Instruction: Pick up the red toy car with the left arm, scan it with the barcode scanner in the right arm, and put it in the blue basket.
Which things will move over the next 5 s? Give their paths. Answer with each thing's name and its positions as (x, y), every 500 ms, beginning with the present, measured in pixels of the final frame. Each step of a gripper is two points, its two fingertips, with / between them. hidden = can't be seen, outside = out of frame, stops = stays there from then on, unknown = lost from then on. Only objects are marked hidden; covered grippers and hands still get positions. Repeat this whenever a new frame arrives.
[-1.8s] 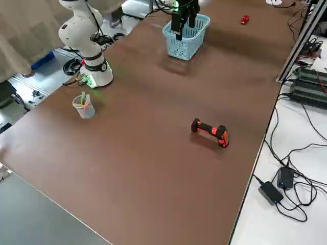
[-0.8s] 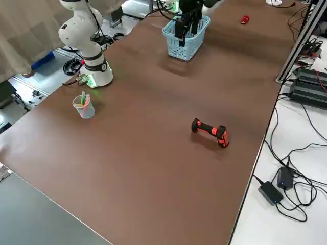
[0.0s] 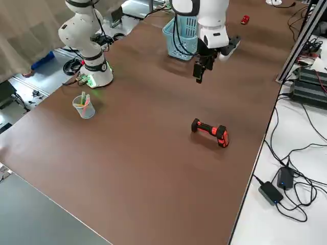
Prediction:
red toy car: (245, 20) (245, 20) (245, 20) (245, 20) (245, 20) (246, 18) (250, 10) (246, 7) (240, 6) (237, 5) hidden
black and orange barcode scanner: (212, 132) (212, 132) (212, 132) (212, 132) (212, 132) (212, 132) (212, 132) (212, 132) (212, 131) (211, 122) (211, 100)
robot's left gripper: outside outside (252, 8)/(242, 4) (251, 15)/(241, 13) (250, 18)/(241, 16) (250, 18)/(245, 17) (254, 9)/(249, 8) (247, 10)/(241, 9) (244, 6)/(238, 5) (241, 2)/(235, 1) (234, 6)/(228, 4)
robot's right gripper: (199, 81)/(209, 70) (208, 106)/(216, 94) (210, 128)/(218, 116) (211, 136)/(218, 124) (211, 137)/(217, 125) (211, 140)/(217, 129) (211, 140)/(217, 128) (208, 137)/(214, 126) (210, 134)/(214, 126) (211, 133)/(213, 128) (213, 119)/(216, 114)

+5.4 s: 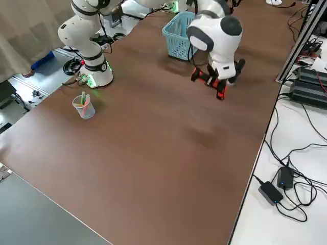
red toy car: hidden hidden hidden hidden hidden (217, 15) hidden hidden hidden (181, 26) (181, 33)
black and orange barcode scanner: (210, 82) (204, 61) (198, 40) (198, 33) (199, 30) (200, 27) (200, 27) (202, 44) (207, 74) (212, 103) (205, 113)
robot's left gripper: (231, 12)/(225, 11) (228, 13)/(221, 12) (225, 13)/(219, 12) (223, 16)/(217, 15) (222, 16)/(216, 15) (222, 16)/(216, 15) (222, 16)/(215, 15) (211, 19)/(205, 17) (189, 18)/(184, 15) (187, 26)/(182, 24) (186, 34)/(183, 31)
robot's right gripper: (209, 87)/(213, 82) (205, 56)/(208, 49) (199, 40)/(201, 33) (204, 24)/(206, 17) (201, 26)/(203, 19) (197, 25)/(198, 18) (197, 29)/(199, 22) (199, 49)/(202, 42) (210, 84)/(213, 78) (211, 106)/(213, 101) (204, 116)/(206, 111)

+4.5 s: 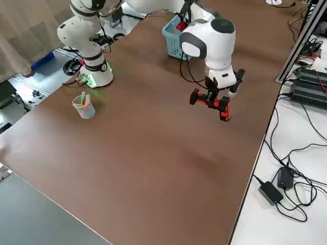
red toy car: (181, 26) (181, 33) hidden hidden hidden hidden hidden hidden hidden hidden hidden
black and orange barcode scanner: (212, 103) (205, 113) (202, 117) (199, 121) (197, 123) stops
robot's left gripper: (187, 26)/(182, 24) (186, 34)/(183, 31) (184, 40)/(181, 36) (183, 43)/(179, 39) (184, 44)/(181, 41) (185, 45)/(182, 42) (186, 46)/(182, 42) (186, 46)/(181, 41) (190, 32)/(186, 28) (214, 10)/(207, 6) outside
robot's right gripper: (211, 106)/(213, 101) (204, 116)/(206, 111) (199, 122)/(201, 117) (196, 124)/(199, 119) (197, 124)/(200, 119) (195, 126)/(198, 121) (195, 126)/(198, 121) (195, 126)/(198, 121) (195, 126)/(198, 121) (195, 126)/(198, 121) (200, 124)/(204, 116)

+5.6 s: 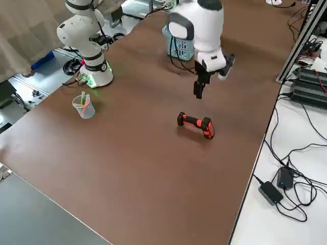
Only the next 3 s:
robot's right gripper: (200, 97)/(207, 84) (190, 58)/(201, 45) (184, 38)/(196, 25) (175, 32)/(187, 19) stops

